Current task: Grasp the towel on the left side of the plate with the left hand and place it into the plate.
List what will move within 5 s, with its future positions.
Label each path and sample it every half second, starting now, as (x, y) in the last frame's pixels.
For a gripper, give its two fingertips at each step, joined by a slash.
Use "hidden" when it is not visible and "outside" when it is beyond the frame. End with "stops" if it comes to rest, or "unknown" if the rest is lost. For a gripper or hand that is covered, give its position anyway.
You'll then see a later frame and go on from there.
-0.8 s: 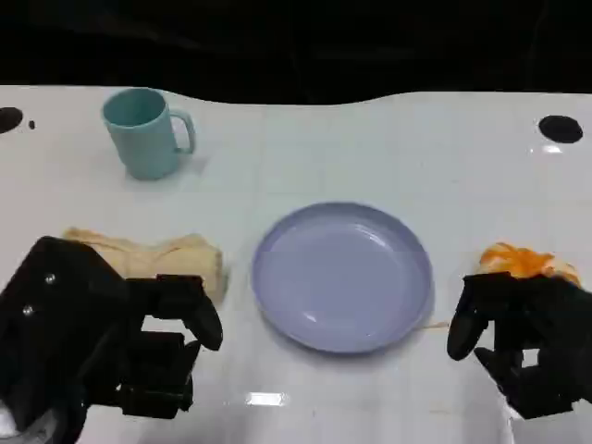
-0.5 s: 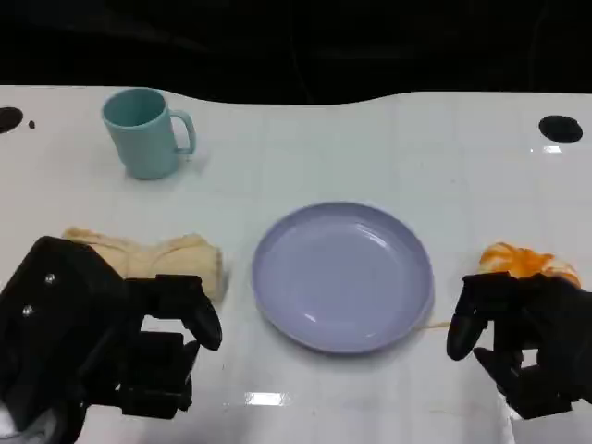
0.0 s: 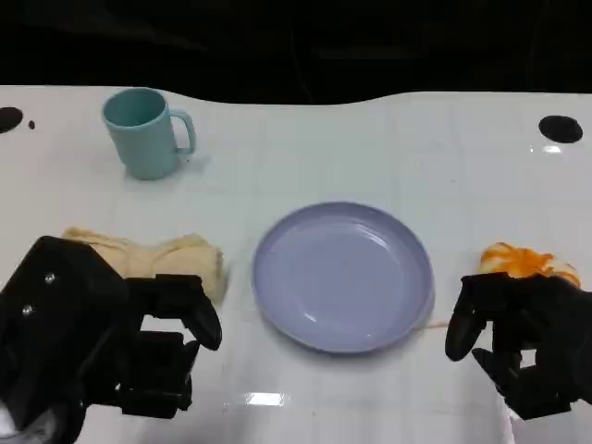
rolled beige towel: (134, 266) (134, 266) (134, 266) (134, 266) (134, 266) (129, 275) (131, 266) (170, 223) (221, 230) (272, 252) (324, 273)
left black robot gripper: (196, 343)/(216, 348) (207, 326)/(231, 320) (212, 333)/(228, 242) (178, 305)/(202, 202) (164, 297)/(184, 227) (154, 297)/(174, 248) (154, 290)/(176, 239) (190, 252)/(209, 190) (238, 258)/(261, 193) (286, 277)/(314, 211) (334, 296)/(368, 229)
right black robot gripper: (474, 350)/(452, 358) (473, 350)/(450, 358) (467, 343)/(445, 352) (464, 343)/(443, 352) (464, 346)/(443, 354) (465, 350)/(445, 357) (465, 351)/(445, 358) (460, 354)/(440, 361) (458, 356)/(437, 363) (457, 357)/(436, 365) (455, 359)/(434, 367)

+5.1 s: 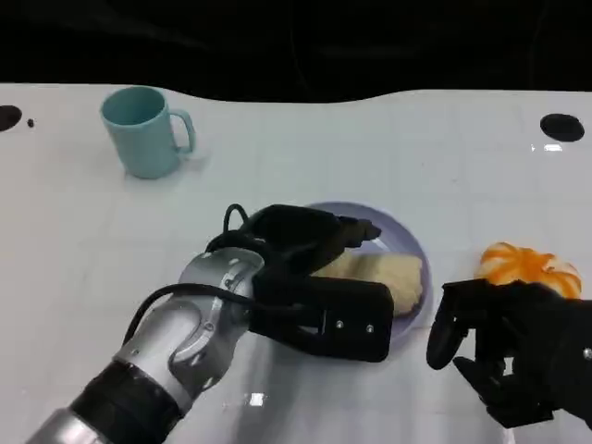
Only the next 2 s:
left black robot gripper: (344, 300)/(379, 232) (325, 278)/(359, 210) (287, 268)/(316, 215) (216, 289)/(247, 285) (202, 324)/(230, 325)
right black robot gripper: (455, 359)/(434, 367) (460, 357)/(440, 366) (462, 359)/(442, 367) (464, 360)/(444, 368) (472, 364)/(453, 372)

